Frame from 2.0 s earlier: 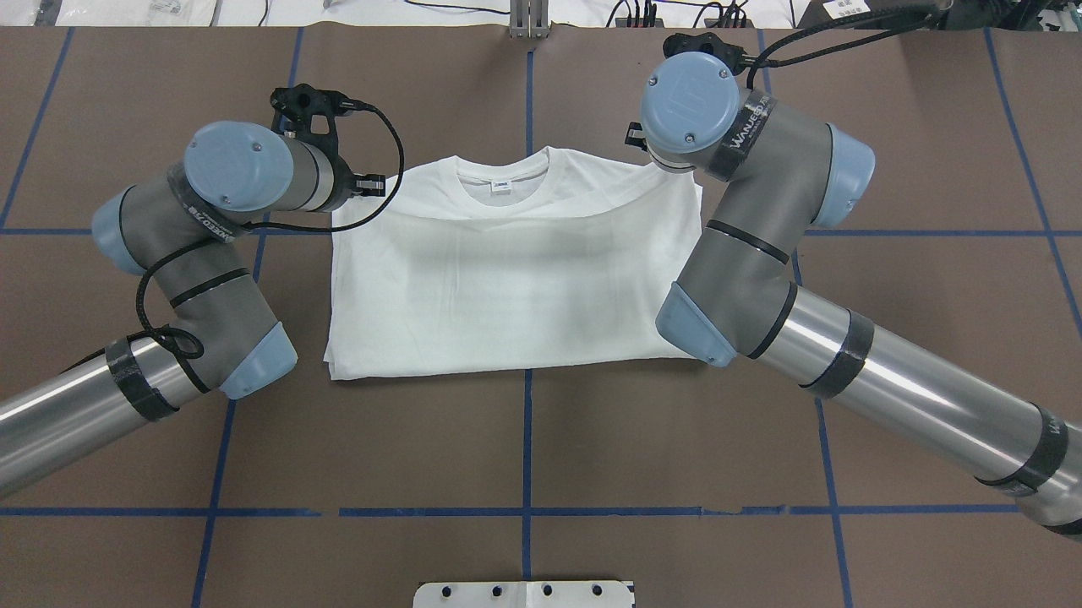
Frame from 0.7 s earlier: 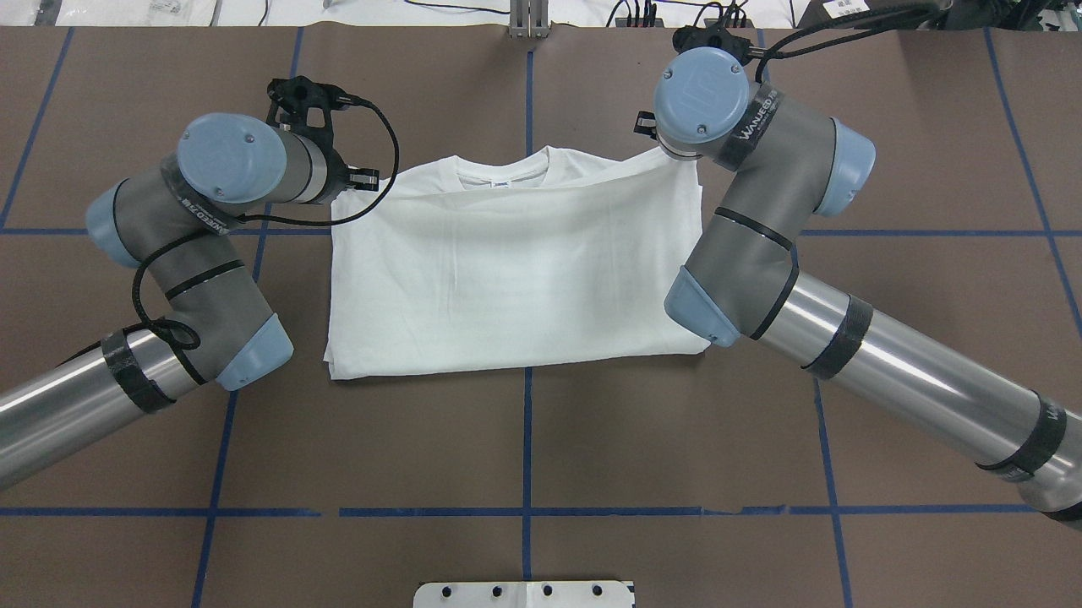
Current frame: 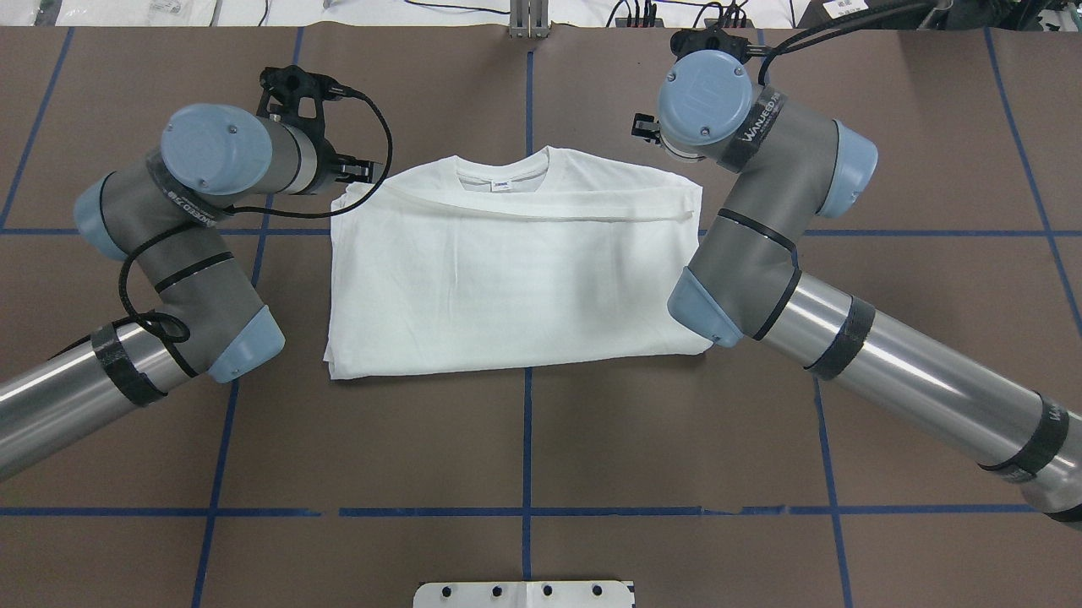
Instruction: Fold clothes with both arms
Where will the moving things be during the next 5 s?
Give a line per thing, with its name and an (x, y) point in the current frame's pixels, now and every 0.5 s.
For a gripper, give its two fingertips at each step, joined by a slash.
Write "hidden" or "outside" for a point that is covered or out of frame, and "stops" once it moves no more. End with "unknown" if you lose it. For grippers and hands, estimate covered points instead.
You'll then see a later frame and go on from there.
white T-shirt: (516, 267) (516, 267) (516, 267) (516, 267) (509, 271) (486, 271) (457, 252) (432, 219) (423, 204) stops
robot's left gripper: (327, 166)/(369, 173) (288, 177)/(348, 187) (299, 282)/(355, 285) (326, 336)/(379, 338) (346, 346)/(358, 347) (312, 349)/(314, 349) (261, 222)/(262, 222) (283, 101)/(284, 101) (254, 71)/(284, 79) (217, 94)/(275, 108) (217, 109)/(275, 116)
robot's right gripper: (666, 141)/(704, 147) (653, 138)/(715, 147) (647, 142)/(709, 152) (645, 147)/(706, 155) (644, 147)/(706, 156) (641, 149)/(703, 158) (636, 154)/(698, 163) (628, 159)/(689, 168) (613, 166)/(673, 177) (537, 155)/(593, 170) (505, 165)/(548, 177)

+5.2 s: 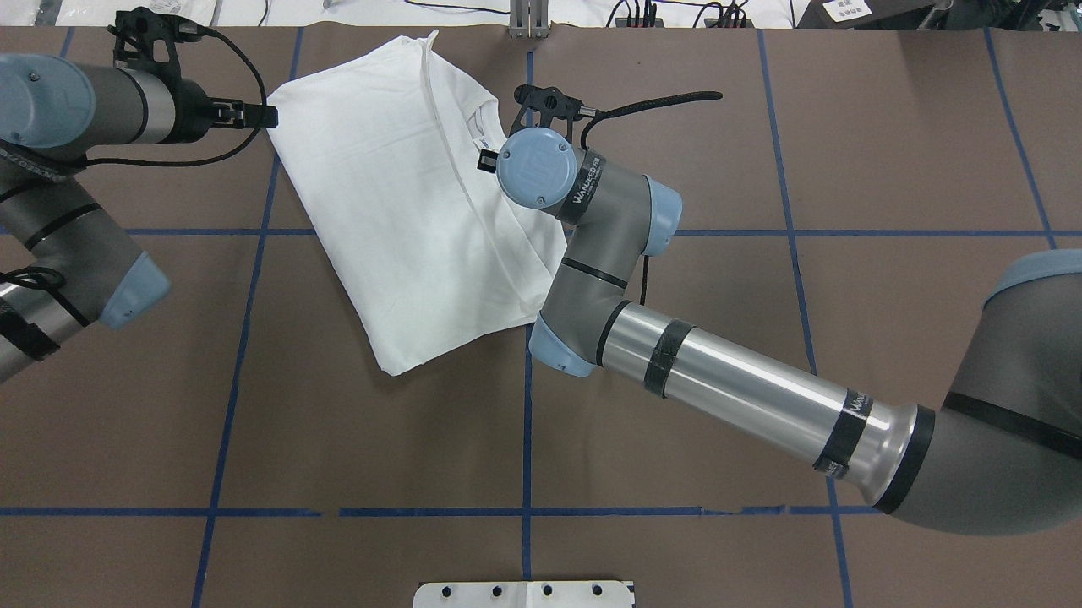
white T-shirt: (423, 204) (423, 204) (423, 204) (423, 204) (423, 204) (425, 205) (432, 207) (464, 229) (496, 268) (503, 274) (508, 275)
robot's right gripper: (508, 169)/(547, 179) (518, 175)/(552, 182) (525, 178)/(559, 184) (527, 180)/(557, 186) (529, 183)/(553, 187) (542, 185)/(544, 186) (552, 185)/(553, 185) (583, 246)/(585, 247) (609, 308)/(611, 308) (628, 315)/(629, 315) (604, 288)/(644, 288)

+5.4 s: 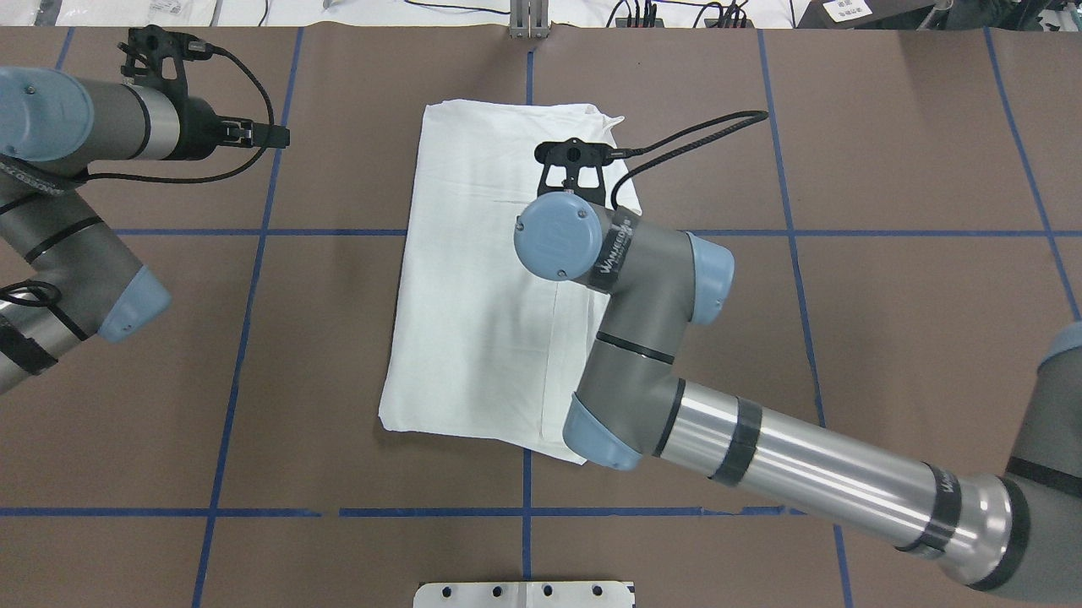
robot's right gripper: (546, 224)/(607, 226) (527, 189)/(584, 189) (553, 196)/(607, 192) (570, 195)/(624, 189) (596, 196)/(649, 185) (676, 197)/(729, 176) (653, 171)/(709, 152) (567, 157)/(624, 149) (556, 179)/(611, 172) (573, 189)/(627, 180) (589, 193)/(641, 181)

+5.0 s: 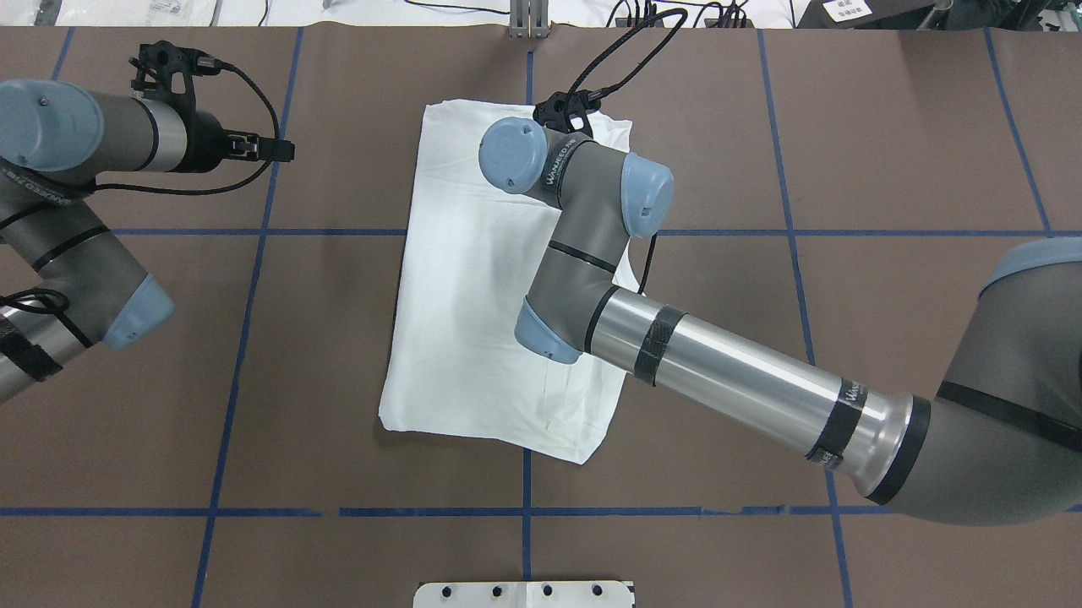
robot's left gripper: (237, 144)/(292, 152) (240, 147)/(296, 155) (243, 146)/(298, 154) (243, 147)/(298, 155) (244, 146)/(299, 154) (245, 147)/(300, 155) (247, 148)/(302, 157) (251, 152)/(306, 160) (251, 153)/(305, 161) (251, 153)/(305, 161) (265, 160)/(319, 166)
robot's right gripper: (590, 193)/(642, 181) (648, 200)/(700, 181) (650, 191)/(706, 170) (571, 233)/(631, 225) (567, 272)/(625, 266) (583, 276)/(640, 269) (571, 259)/(629, 253) (582, 262)/(638, 257) (608, 267)/(664, 257) (669, 281)/(728, 267) (644, 280)/(709, 270)

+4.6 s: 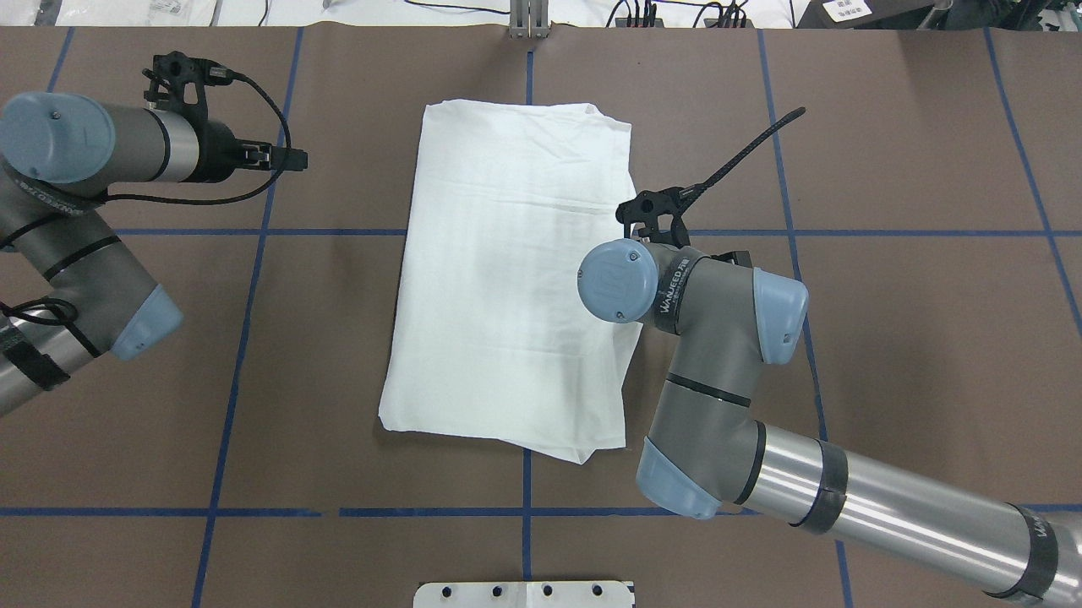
robot's left gripper: (251, 153)/(306, 160) (273, 170)/(327, 175) (275, 273)/(327, 274) (298, 336)/(351, 331) (330, 379)/(384, 375) (360, 412)/(413, 412) (381, 423)/(425, 423) (392, 419)/(435, 419) (398, 416)/(431, 416) (418, 415)/(419, 415) (418, 412)/(420, 412)
robot's right gripper: (669, 280)/(729, 266) (638, 286)/(705, 278) (617, 336)/(685, 345) (614, 361)/(677, 380) (622, 365)/(683, 384) (622, 366)/(683, 385) (622, 366)/(683, 386) (622, 366)/(683, 386) (620, 372)/(681, 392) (599, 391)/(653, 419) (576, 416)/(618, 450)

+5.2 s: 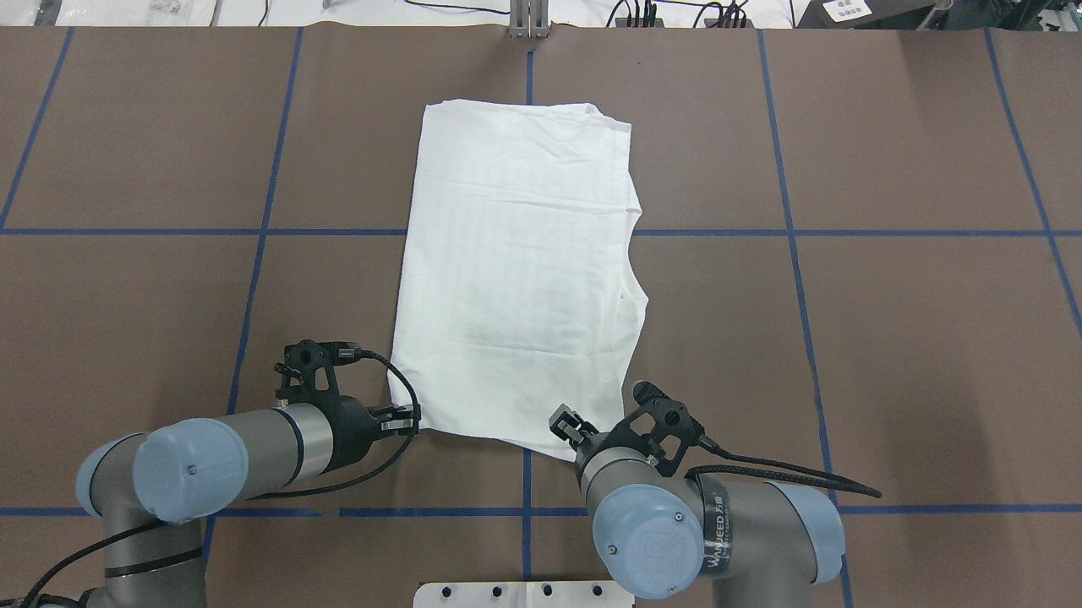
white T-shirt: (517, 277) (517, 277) (517, 277) (517, 277) (517, 277) (517, 277) (518, 281) (521, 308) (524, 335) (524, 349) (519, 337)
robot's left gripper: (418, 410)/(420, 410) (418, 409)/(420, 409) (419, 409)/(420, 409) (418, 409)/(420, 409) (418, 409)/(419, 409) (418, 409)/(419, 409) (418, 408)/(419, 408) (423, 408)/(424, 408) (431, 415)/(433, 415) (419, 471)/(421, 471) (412, 397)/(414, 397)
robot's right gripper: (571, 419)/(613, 453) (562, 425)/(600, 457) (561, 431)/(597, 461) (564, 435)/(590, 458) (563, 435)/(586, 456) (566, 438)/(575, 447) (559, 428)/(560, 429) (577, 417)/(577, 418) (597, 443)/(598, 444) (646, 480)/(647, 481) (635, 391)/(637, 392)

